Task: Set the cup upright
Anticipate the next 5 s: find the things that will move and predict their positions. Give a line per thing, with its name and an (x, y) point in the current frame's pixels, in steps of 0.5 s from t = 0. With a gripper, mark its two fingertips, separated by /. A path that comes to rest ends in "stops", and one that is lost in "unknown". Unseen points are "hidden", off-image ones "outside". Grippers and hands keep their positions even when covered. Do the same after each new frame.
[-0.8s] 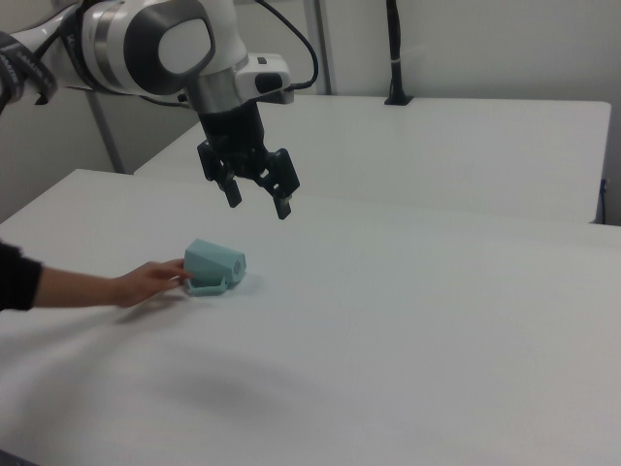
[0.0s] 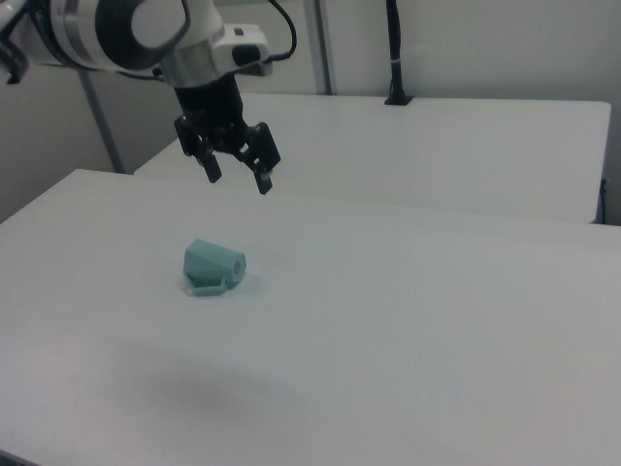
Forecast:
gripper: (265, 188)/(219, 178) (263, 182)/(217, 172) (249, 184)/(205, 172) (204, 181)/(172, 182) (179, 171)/(160, 187) (153, 194)/(138, 215) (160, 220)/(147, 243) (178, 233)/(166, 258) (203, 222)/(194, 250) (214, 235)/(207, 261) (221, 246)/(220, 251)

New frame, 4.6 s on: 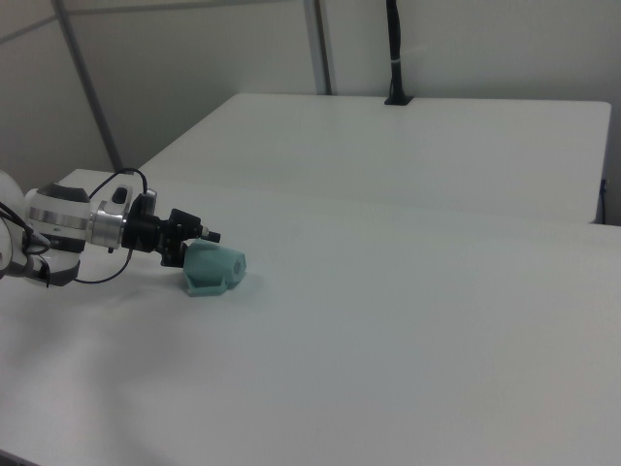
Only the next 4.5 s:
teal hexagonal mug: (213, 268) (211, 260) (209, 251) (212, 250) (239, 277) (252, 292) (263, 305) (272, 314) (272, 312) (273, 309)
gripper: (216, 238)/(211, 259) (222, 246)/(221, 252) (216, 235)/(215, 237) (223, 236)/(221, 237) (258, 271)/(255, 270) (285, 305)/(282, 303) (295, 317)/(292, 315) (295, 323)/(289, 319) (296, 305)/(267, 287) (285, 221)/(246, 207)

